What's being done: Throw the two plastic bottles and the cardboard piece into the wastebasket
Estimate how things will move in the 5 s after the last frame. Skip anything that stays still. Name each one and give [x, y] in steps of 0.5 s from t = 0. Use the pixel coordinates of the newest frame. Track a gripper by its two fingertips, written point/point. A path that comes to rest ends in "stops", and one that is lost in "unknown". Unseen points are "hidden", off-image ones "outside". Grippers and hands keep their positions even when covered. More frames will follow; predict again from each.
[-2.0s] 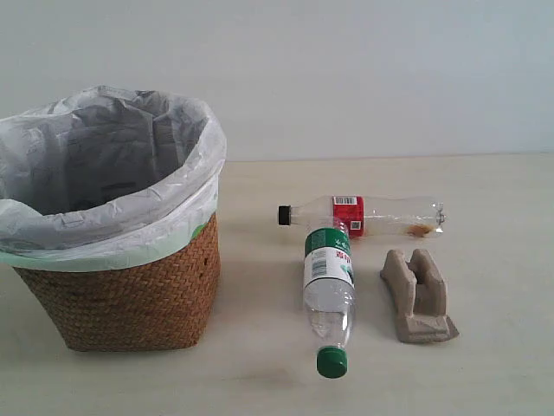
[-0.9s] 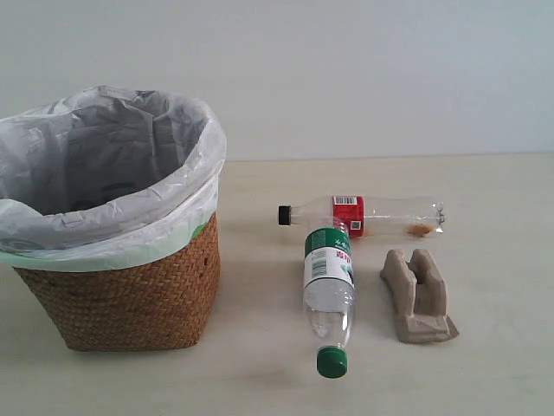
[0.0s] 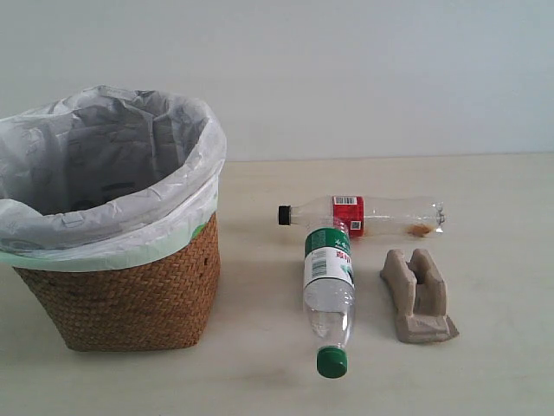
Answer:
brown cardboard piece: [419, 296] [419, 296] [419, 296] [419, 296] [421, 296] [430, 292] [443, 201] [427, 126] [352, 120] hidden hidden
black robot gripper: outside outside [443, 240]/[541, 234] [417, 268]/[504, 265] [398, 293]/[470, 292] [413, 299]/[451, 303] [423, 209]/[458, 214] [405, 133]/[444, 139] [330, 125]/[382, 128] [203, 52]/[289, 79] [178, 60]/[280, 83]

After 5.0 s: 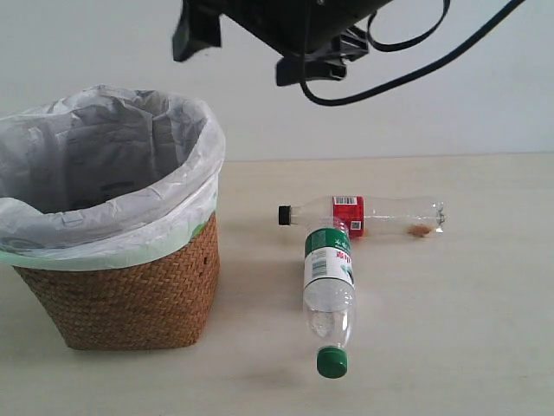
green-capped plastic bottle: [329, 293] [329, 293] [329, 293] [328, 293] [354, 222] [350, 111] [152, 33] [83, 166] [84, 202] stops
red-labelled plastic bottle: [364, 216] [364, 216] [364, 216] [364, 213] [364, 213] [365, 216] [366, 226] [366, 228] stops
black robot gripper: [178, 60]/[280, 83] [293, 200]/[394, 189] [292, 293]/[358, 281] [301, 313]/[358, 297] [329, 250]/[387, 230] [361, 156]/[426, 133] outside [153, 53]/[261, 72] [276, 135]/[363, 106] [318, 194]/[380, 151] [319, 225]/[366, 191]

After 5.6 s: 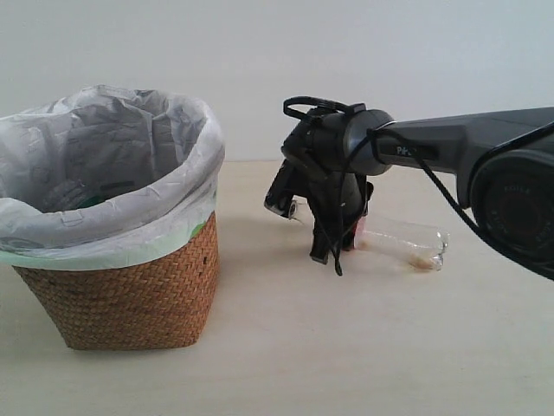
green-capped plastic bottle: [87, 204] [87, 204] [87, 204] [87, 204] [87, 204] [87, 204] [87, 204] [89, 205] [95, 203] [102, 199] [102, 199]
red-labelled plastic bottle: [370, 233] [374, 198] [378, 162] [382, 127] [134, 18] [279, 38] [387, 50] [225, 118] [130, 171] [132, 189] [132, 189]
black robot gripper: [320, 262]/[349, 239] [325, 216]/[361, 192] [331, 170]/[373, 144] [336, 124]/[385, 97] outside outside outside outside outside outside outside

